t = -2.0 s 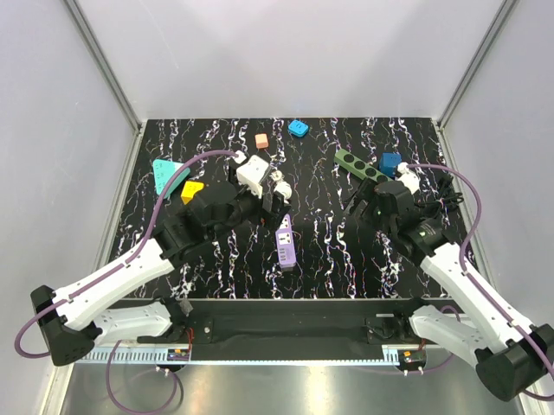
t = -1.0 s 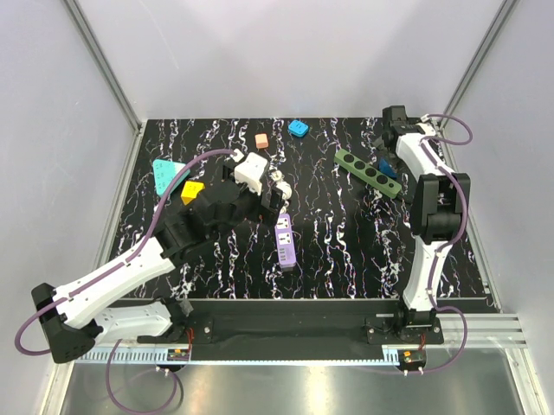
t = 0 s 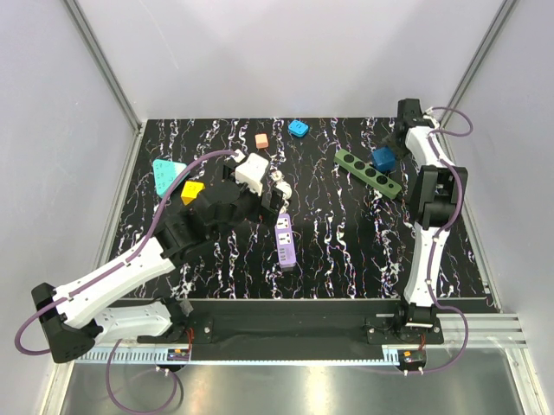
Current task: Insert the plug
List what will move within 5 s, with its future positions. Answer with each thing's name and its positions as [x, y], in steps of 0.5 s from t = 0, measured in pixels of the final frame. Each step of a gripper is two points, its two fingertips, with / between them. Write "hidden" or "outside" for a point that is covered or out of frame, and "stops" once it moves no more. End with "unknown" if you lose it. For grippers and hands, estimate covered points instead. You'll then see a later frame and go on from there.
blue cube plug adapter: [383, 159] [386, 157] [382, 148] [323, 183] [323, 198] [321, 199] [306, 209] [303, 207] [305, 206] [311, 199] [308, 194]
robot's left gripper: [253, 183]/[284, 200] [254, 184]/[284, 201] [256, 186]/[286, 202] [267, 175]/[290, 182] [298, 191]/[315, 202] [311, 199]/[321, 205] [305, 208]/[304, 222] [306, 205]/[298, 222] [308, 204]/[300, 220] [313, 199]/[307, 212] [306, 188]/[309, 205]
robot's right gripper: [389, 149]/[396, 157] [388, 143]/[398, 150] [384, 135]/[394, 141] [319, 170]/[331, 173] [317, 183]/[328, 186] [312, 181]/[330, 186] [335, 193]/[351, 183] [323, 222]/[330, 201] [320, 221]/[323, 198] [308, 218]/[309, 201] [305, 211]/[311, 200]

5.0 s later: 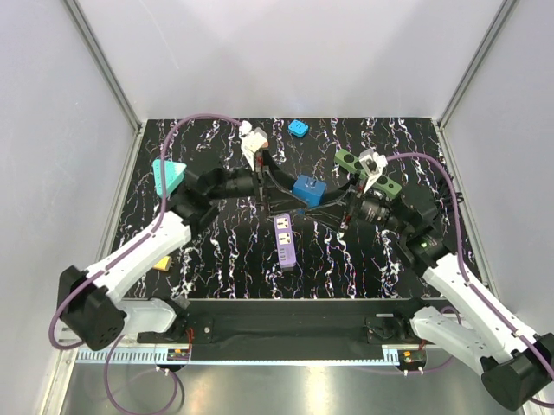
blue cube plug adapter: [308, 194] [301, 194] [294, 198] [287, 200] [272, 182] [269, 163] [261, 157] [264, 162] [269, 169] [298, 164] [297, 210]
robot's left gripper: [303, 186]/[308, 203] [284, 178]/[302, 188] [287, 187]/[308, 194] [284, 191]/[300, 195] [272, 174]/[276, 179] [260, 156]/[258, 158] [253, 146]/[249, 151] [257, 151]/[251, 155] [257, 168]/[255, 171] [211, 172]/[230, 167] [202, 211]/[217, 193]
robot's right gripper: [305, 210]/[312, 199] [299, 208]/[309, 200] [291, 210]/[302, 202] [287, 213]/[304, 204] [287, 207]/[294, 195] [285, 170]/[285, 164] [274, 159]/[272, 156] [269, 164]/[265, 161] [273, 171]/[277, 167] [296, 170]/[311, 157] [298, 218]/[300, 198]

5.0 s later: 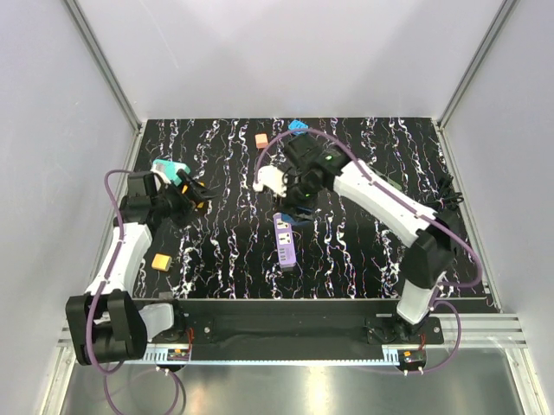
blue cube plug adapter: [297, 211] [293, 214] [292, 215] [290, 215] [288, 216] [284, 217] stops
robot's left gripper: [201, 213]/[216, 194] [194, 224]/[207, 204] [195, 224]/[206, 204] [193, 224]/[204, 203] [191, 224]/[202, 203] [189, 224]/[200, 203] [188, 223]/[199, 202] [188, 222]/[198, 201] [187, 222]/[198, 201] [186, 223]/[197, 202] [171, 224]/[184, 200]
robot's right gripper: [297, 219]/[298, 200] [290, 226]/[287, 208] [293, 226]/[290, 208] [292, 226]/[288, 209] [285, 226]/[281, 208] [280, 229]/[277, 211] [278, 227]/[276, 209] [280, 225]/[280, 198] [274, 198]/[274, 195] [284, 210]/[284, 210] [283, 208]/[283, 208]

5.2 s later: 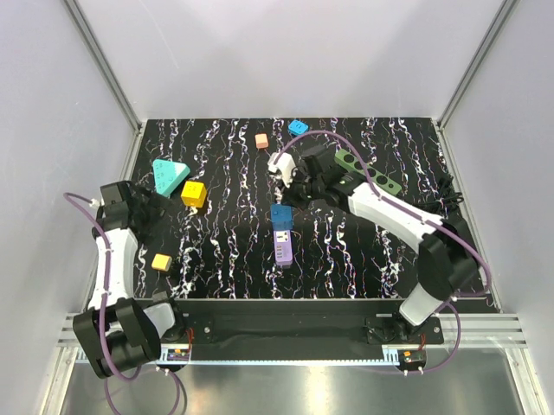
small yellow-orange plug: [161, 262] [161, 262] [161, 262] [162, 261] [172, 252] [218, 210] [256, 222] [267, 227] stops
robot's left gripper: [158, 230]/[171, 204] [142, 254]/[153, 225] [136, 273]/[144, 243] [145, 277]/[154, 249] [164, 263]/[170, 252] [210, 208]/[220, 208] [255, 221]/[264, 230] [261, 225]/[270, 235] [263, 225]/[272, 235] [261, 230]/[269, 240] [257, 219]/[276, 242]
robot's right gripper: [283, 203]/[283, 203] [284, 214]/[284, 214] [281, 199]/[298, 188] [280, 199]/[302, 185] [281, 200]/[304, 187] [282, 187]/[294, 183] [277, 205]/[287, 204] [266, 228]/[276, 226] [261, 228]/[268, 226] [259, 233]/[264, 232] [259, 231]/[264, 229]

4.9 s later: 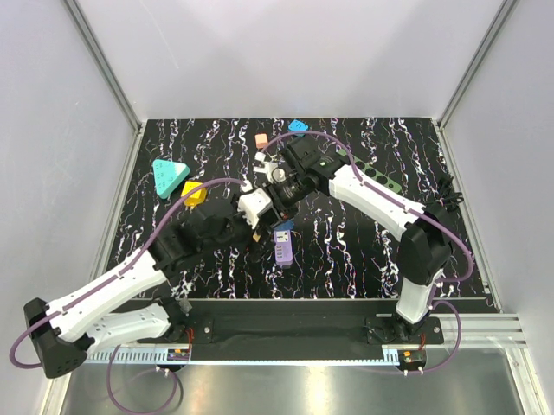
small yellow-orange plug: [260, 234] [303, 187] [360, 157] [377, 169] [387, 173] stops
robot's left gripper: [257, 221]/[275, 243] [237, 197]/[264, 219] [217, 188]/[248, 204] [217, 190]/[248, 206] stops
robot's right gripper: [259, 232]/[264, 231] [301, 182]/[308, 179] [360, 159]/[367, 154] [376, 169]/[380, 164] [386, 174]/[390, 169] [385, 171]/[389, 166] [386, 171]/[390, 166] [386, 169]/[390, 164] [384, 175]/[388, 170] stops

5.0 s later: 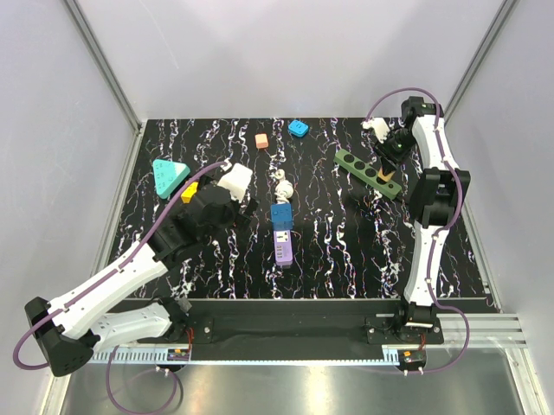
robot's left gripper: [217, 193]/[248, 208] [217, 193]/[248, 208] [218, 193]/[248, 209] [216, 192]/[247, 208] [214, 192]/[245, 207] [212, 191]/[244, 206] [211, 191]/[243, 206] [210, 190]/[242, 205] [203, 189]/[236, 200] [165, 177]/[193, 168] [150, 165]/[173, 155]
robot's right gripper: [385, 174]/[389, 169] [386, 175]/[389, 170] [384, 176]/[388, 171] [383, 177]/[386, 172] [382, 178]/[386, 173] [382, 178]/[386, 173] [381, 179]/[386, 174] [377, 196]/[396, 185] [373, 142]/[400, 142] [301, 151]/[326, 153] [286, 173]/[308, 173]

